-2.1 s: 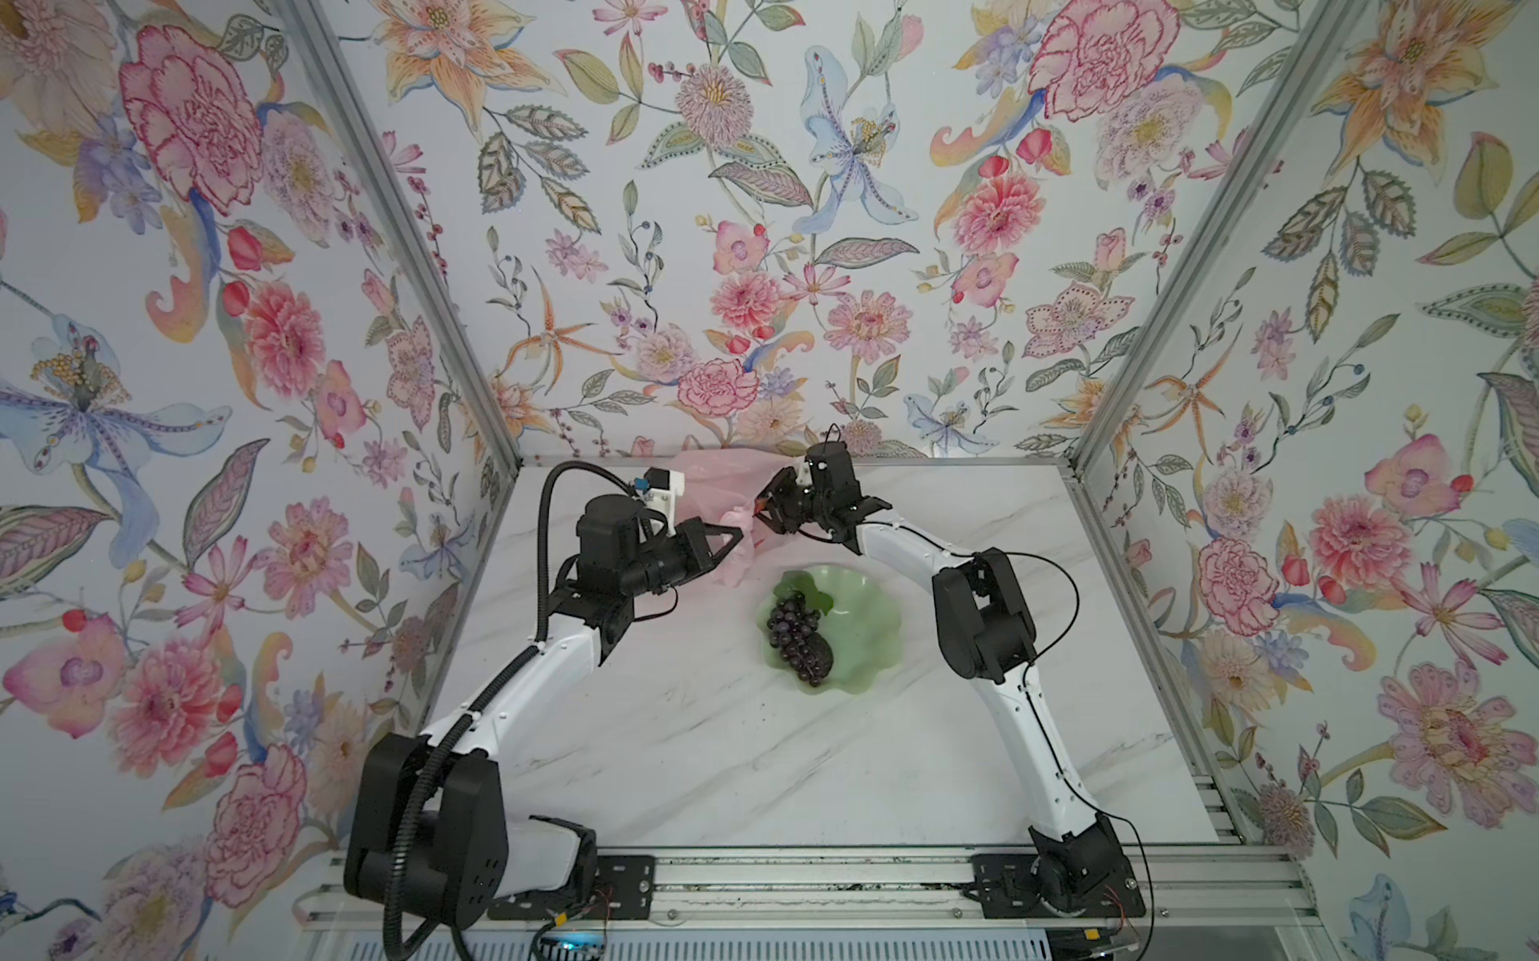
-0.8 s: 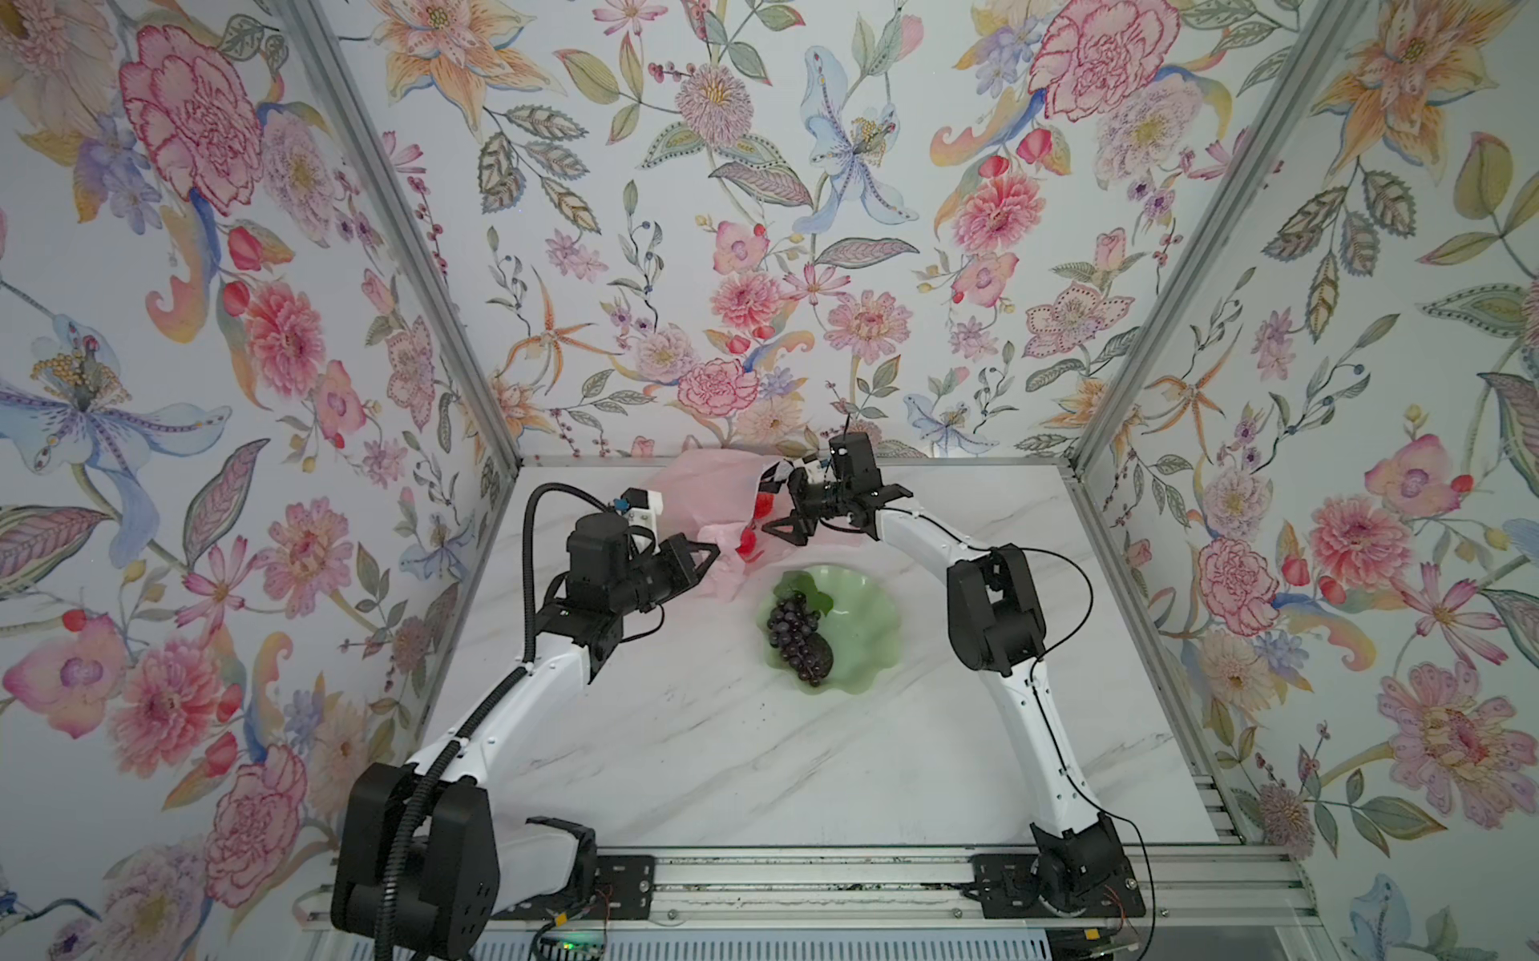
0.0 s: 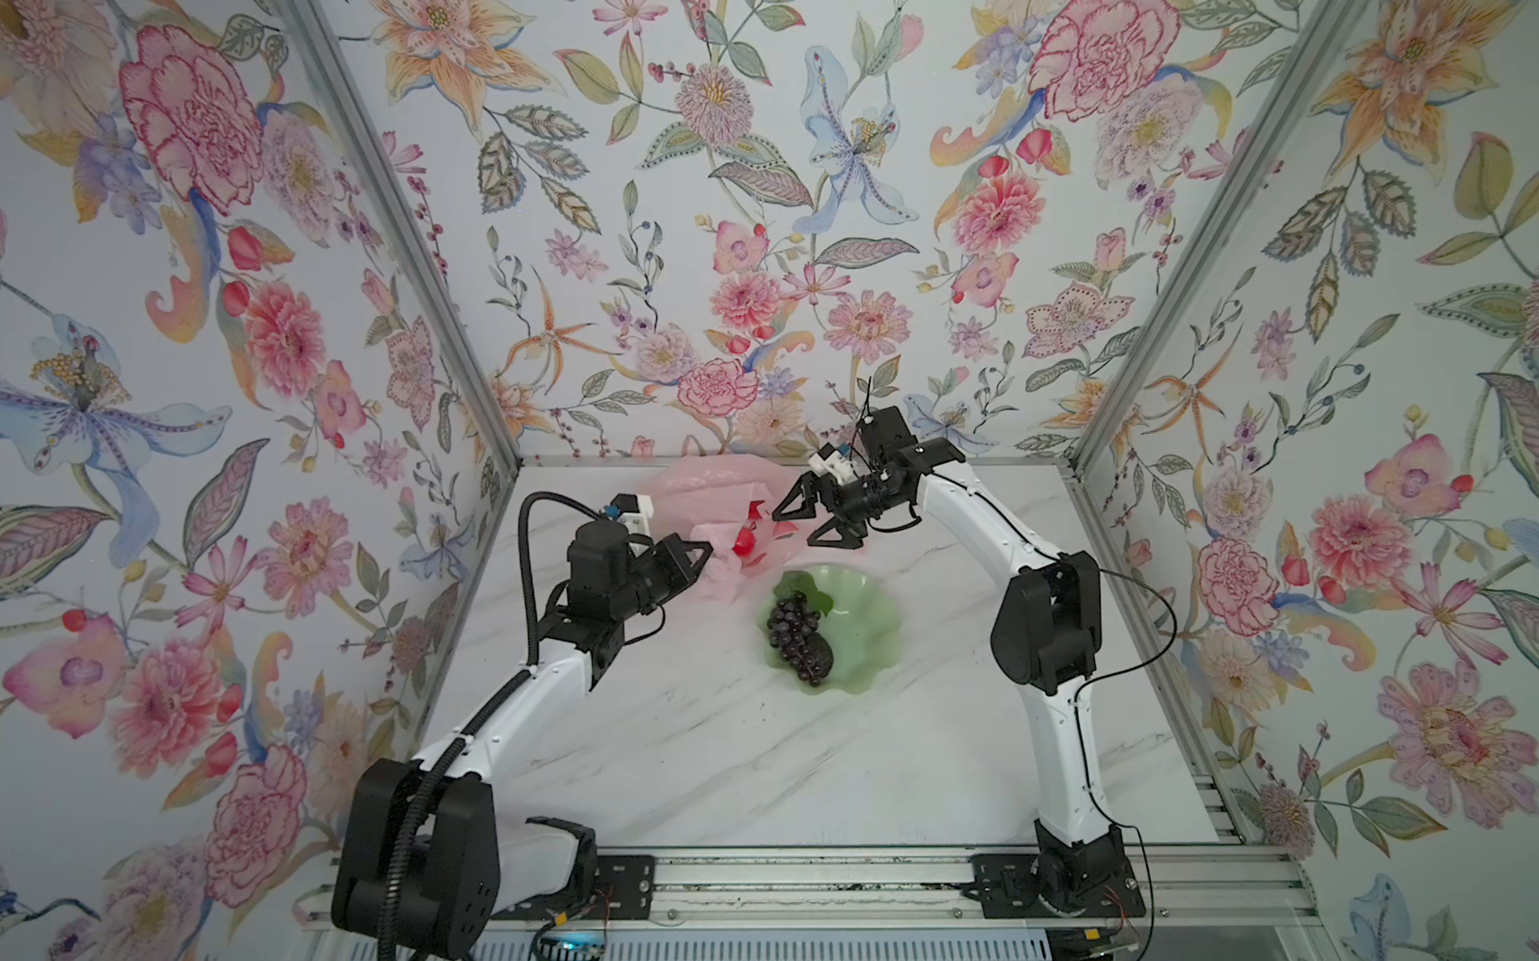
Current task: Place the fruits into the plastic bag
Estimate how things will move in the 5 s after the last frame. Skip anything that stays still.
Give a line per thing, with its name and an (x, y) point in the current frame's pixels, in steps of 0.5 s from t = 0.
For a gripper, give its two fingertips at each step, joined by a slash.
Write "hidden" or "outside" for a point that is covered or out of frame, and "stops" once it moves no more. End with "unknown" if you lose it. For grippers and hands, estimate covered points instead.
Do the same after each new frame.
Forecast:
robot's right gripper: (774, 517)/(808, 542) (799, 557)/(848, 546) (793, 604)/(844, 590) (796, 651)/(846, 636) (800, 649)/(845, 637) (761, 638)/(805, 625) (772, 641)/(809, 630) (787, 640)/(807, 635) (804, 621)/(819, 626) (810, 600)/(821, 608) (811, 591)/(825, 601)

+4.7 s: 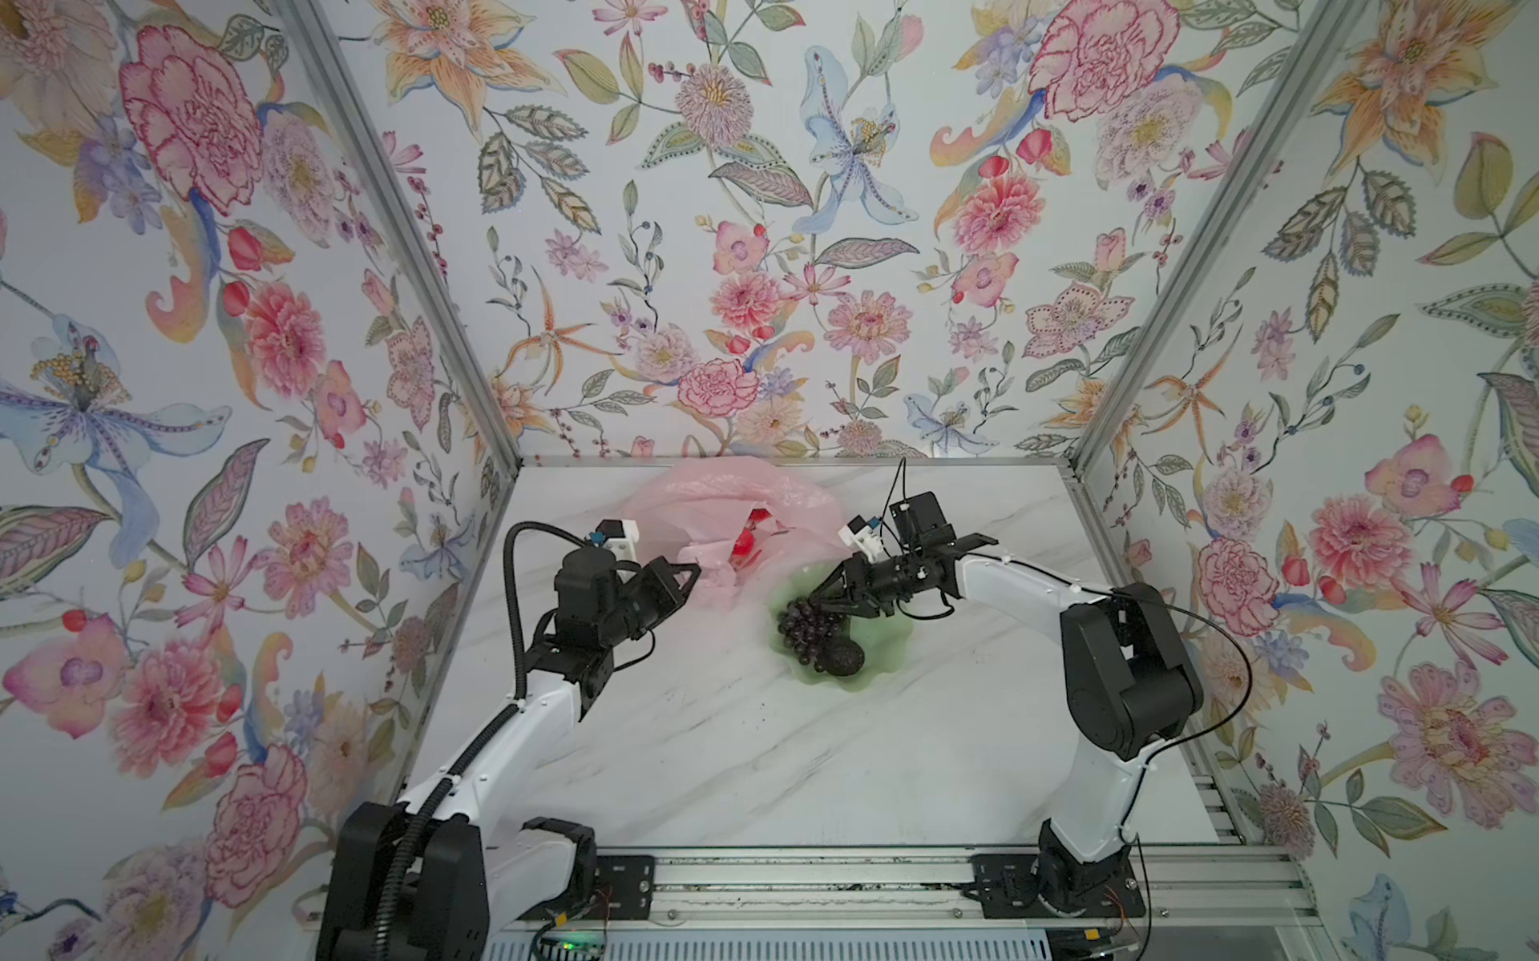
bunch of dark grapes: (808, 625) (810, 628) (809, 629) (807, 629) (806, 627) (821, 617) (835, 599) (838, 569) (827, 532) (783, 524) (751, 534)
robot's left gripper: (698, 569)/(698, 568) (698, 567)/(698, 567) (698, 568)/(698, 567) (697, 573)/(698, 572) (698, 573)/(698, 573) (698, 574)/(698, 573) (699, 570)/(699, 570) (699, 567)/(699, 566) (699, 562)/(700, 562) (704, 532)/(704, 531) (709, 526)/(709, 526)
robot's right gripper: (811, 598)/(822, 606) (798, 589)/(835, 604) (779, 633)/(829, 635) (771, 636)/(823, 633) (780, 638)/(815, 636) (808, 628)/(819, 631) (816, 593)/(823, 597) (834, 571)/(840, 575) (831, 534)/(835, 538) (766, 516)/(769, 521) (736, 523)/(736, 530)

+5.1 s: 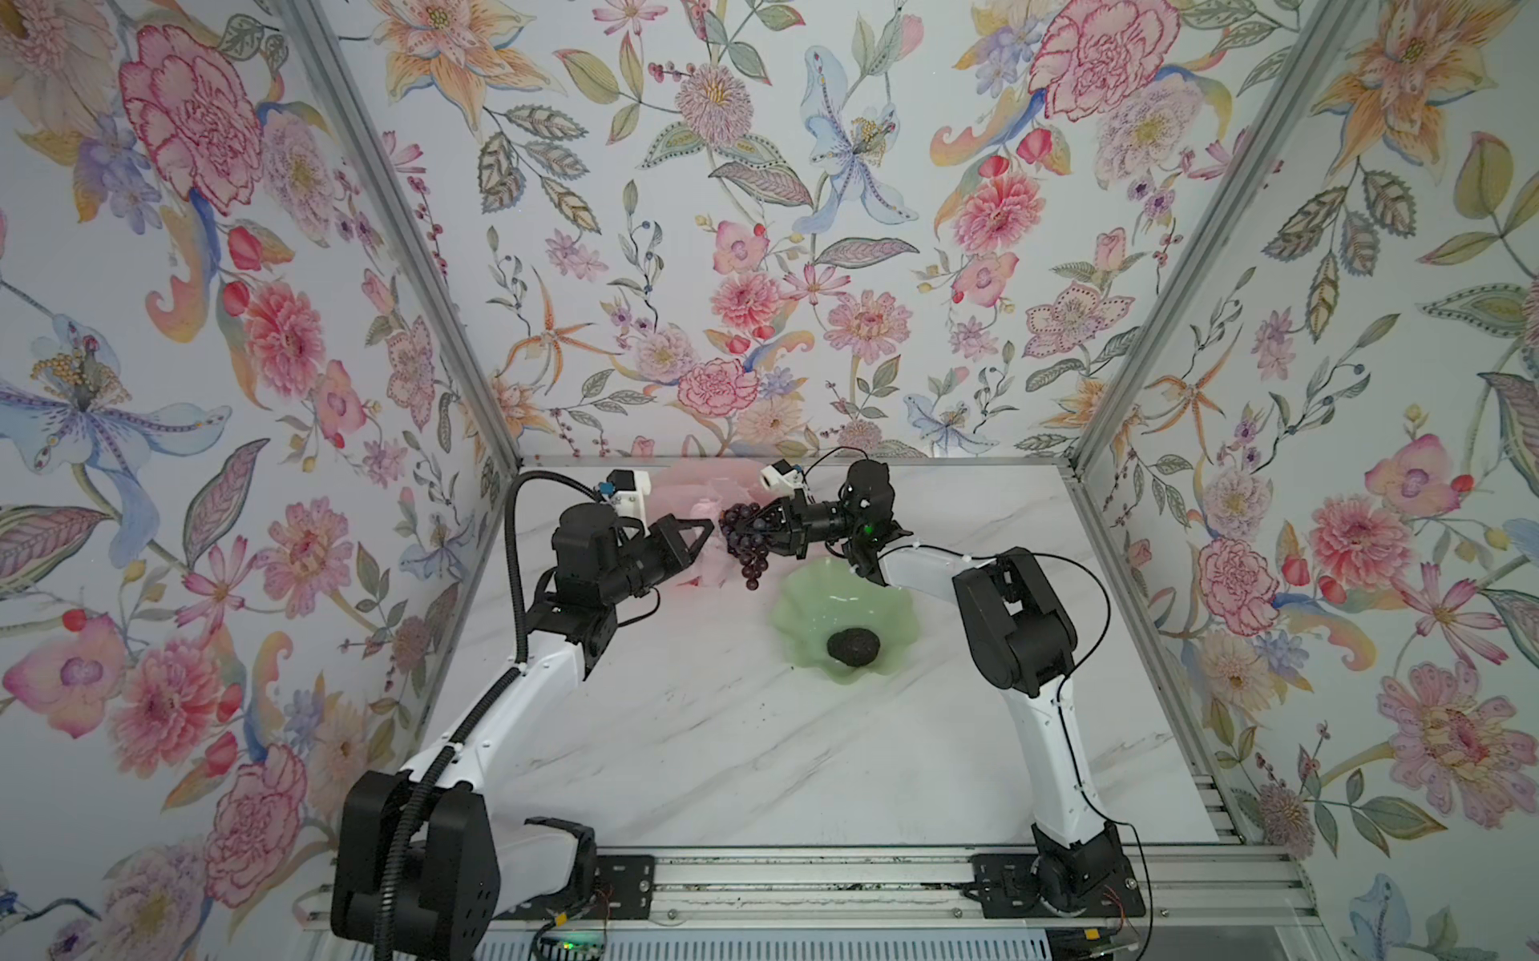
bunch of dark grapes: (748, 536) (765, 517) (790, 516) (788, 514) (769, 519) (759, 538) (755, 541) (753, 538) (757, 538) hidden hidden
robot's left gripper: (710, 525)/(711, 524) (751, 531)/(751, 531) (776, 566)/(776, 566) (765, 557)/(765, 557) (748, 549)/(748, 549) (720, 539)/(720, 539) (709, 542)/(709, 542) (698, 557)/(698, 557) (700, 568)/(700, 568) (714, 584)/(715, 584) (717, 603)/(718, 603)
robot's right gripper: (737, 528)/(737, 536) (738, 505)/(742, 513) (754, 505)/(760, 514) (762, 489)/(772, 503) (704, 506)/(727, 535) (745, 494)/(779, 523) (764, 470)/(804, 481) (889, 504)/(936, 523) (880, 598)/(940, 609) (817, 644)/(879, 645) (812, 646)/(873, 644)

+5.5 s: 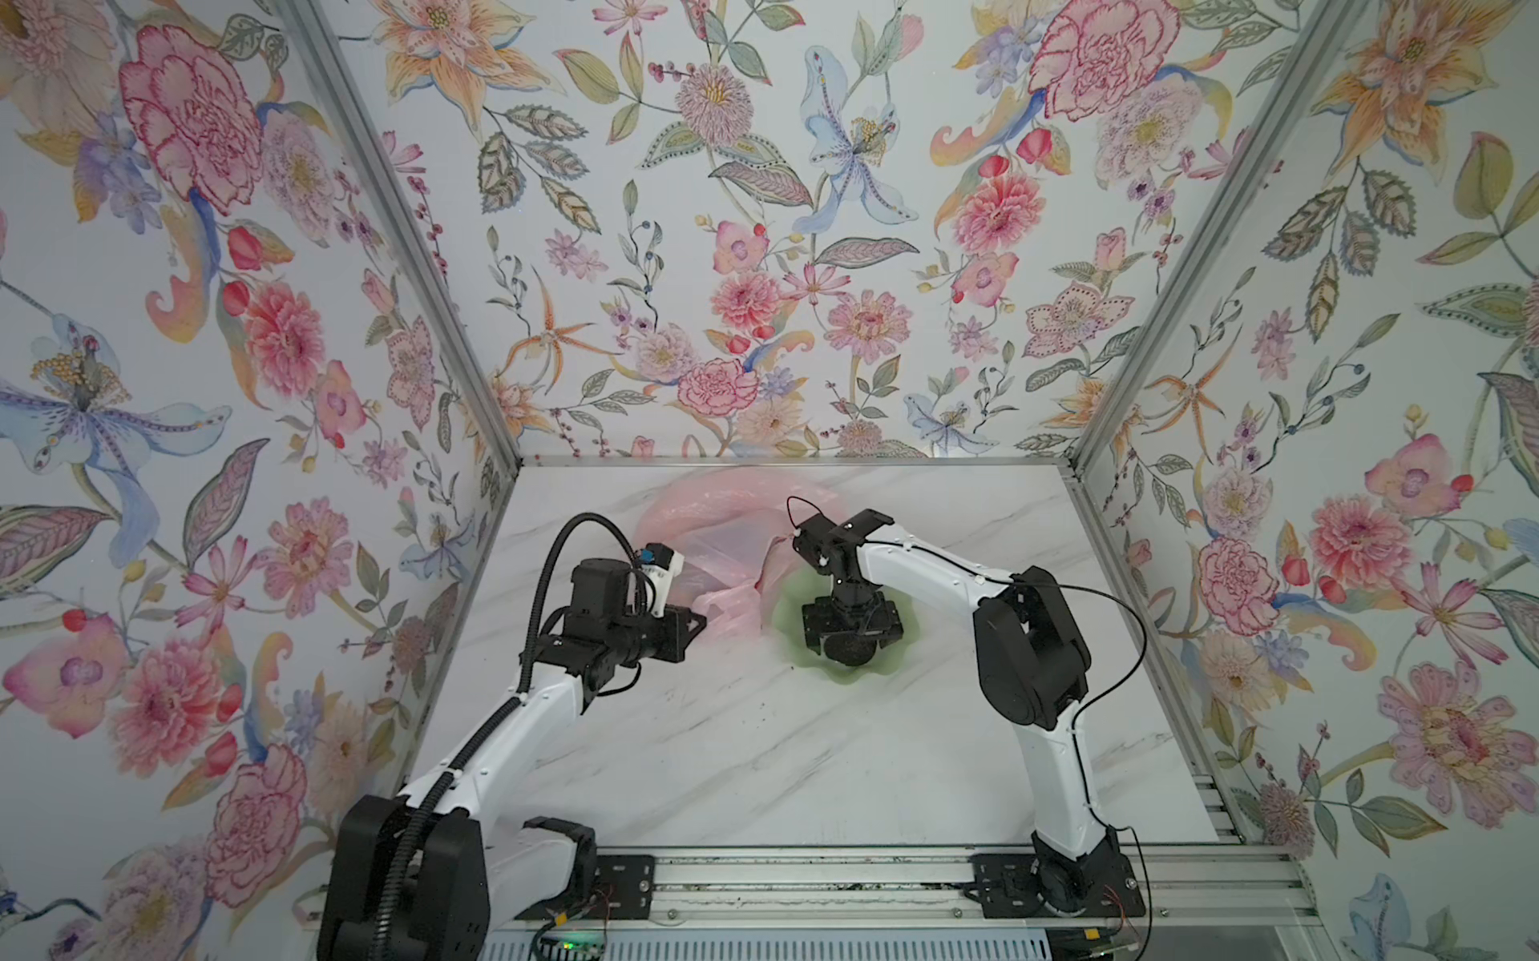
dark avocado: (851, 646) (849, 646) (846, 646) (853, 633) (853, 591) (809, 557) (760, 544) hidden hidden hidden hidden
robot's left gripper: (705, 622)/(705, 622) (703, 655)/(704, 655) (701, 649)/(702, 649) (696, 636)/(697, 636) (698, 547)/(698, 547) (700, 541)/(700, 541) (708, 544)/(709, 545) (721, 546)/(722, 546) (739, 545)/(739, 545) stops
robot's right gripper: (820, 651)/(880, 646) (817, 649)/(876, 642) (820, 655)/(868, 649) (824, 646)/(869, 642) (836, 584)/(880, 595) (772, 527)/(810, 545) (737, 539)/(772, 558) (711, 523)/(742, 545) (655, 558)/(684, 582) (647, 560)/(685, 593) (649, 566)/(687, 598)

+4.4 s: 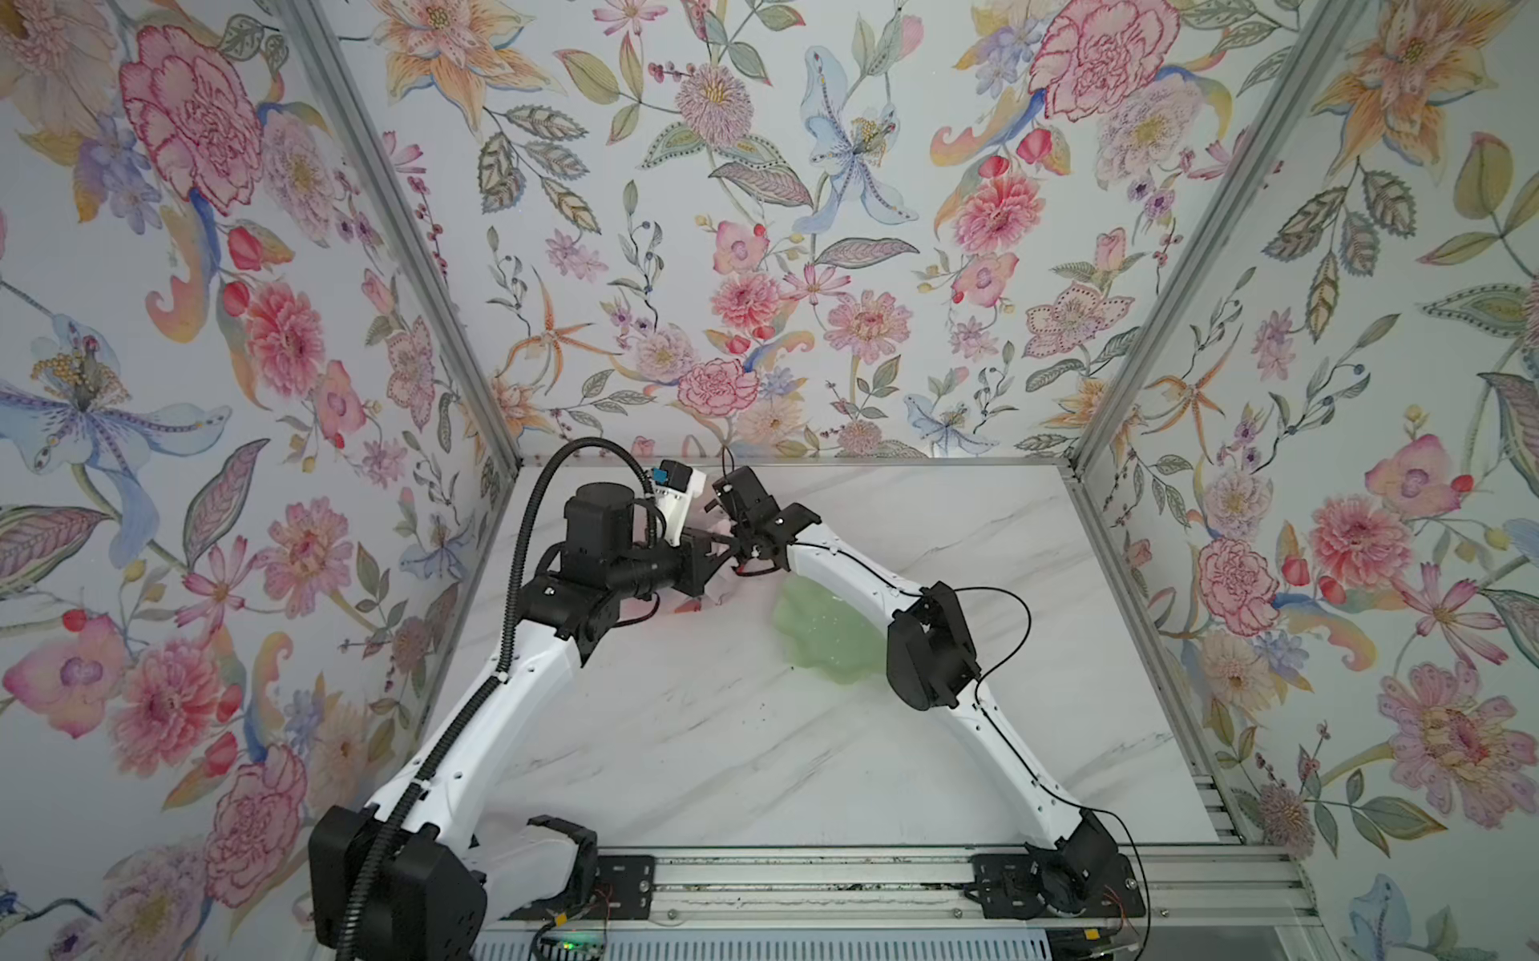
robot's left gripper: (739, 545)/(739, 545) (739, 548)/(739, 548) (724, 547)/(725, 547) (707, 549)/(708, 549) stops
robot's right gripper: (647, 558)/(684, 591) (649, 565)/(687, 598) (679, 545)/(718, 575) (741, 507)/(786, 534) (801, 510)/(855, 529) (794, 581)/(836, 535) (818, 569)/(845, 533) (826, 560)/(849, 536) (835, 548)/(849, 538) (839, 528)/(841, 527) (846, 453)/(848, 454)

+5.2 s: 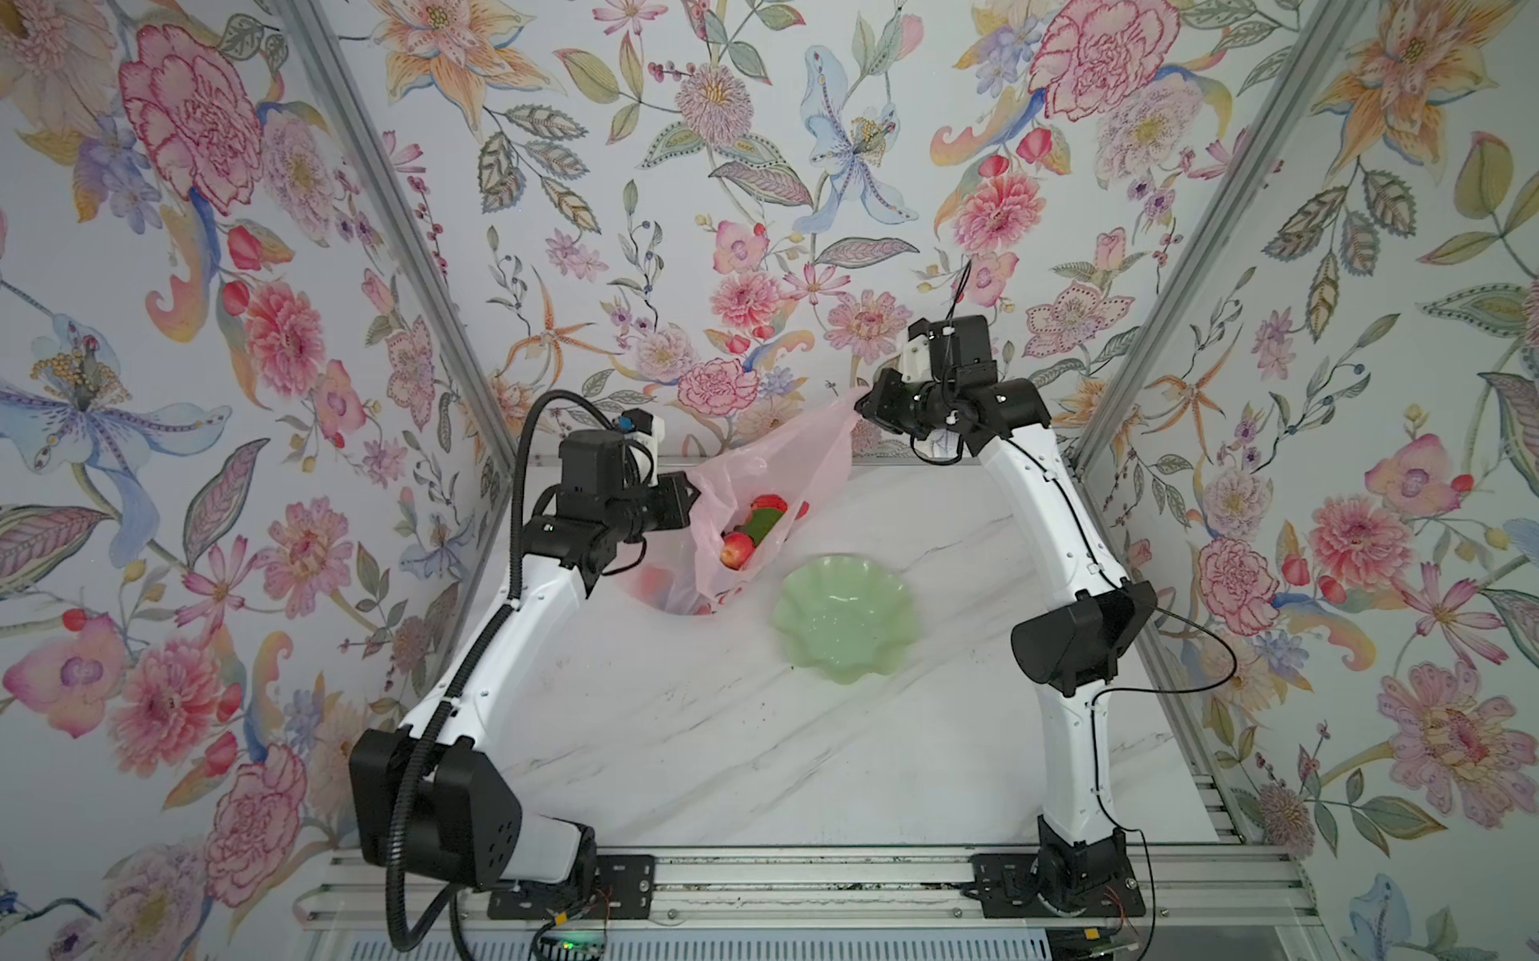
pink plastic bag: (733, 517) (752, 503) (770, 489) (782, 481) (784, 482) (796, 478) (805, 471) (793, 476) (772, 487) (769, 495) (777, 504)
robot's left gripper: (698, 489)/(698, 489) (689, 425)/(690, 425) (659, 402)/(660, 402) (656, 401)/(656, 401) (659, 410)/(659, 410) (662, 412)/(663, 412) (669, 414)/(670, 414) (670, 414)/(671, 414) (653, 373)/(654, 373) (665, 400)/(666, 400) (662, 421)/(678, 416)
robot's right gripper: (857, 405)/(859, 406) (915, 326)/(916, 328) (903, 357)/(904, 358) (869, 356)/(870, 357) (862, 351)/(864, 351) (889, 351)/(890, 352) (905, 394)/(906, 395) (898, 415)/(899, 416) (895, 387)/(897, 388) (903, 395)/(905, 396) (904, 386)/(923, 400)

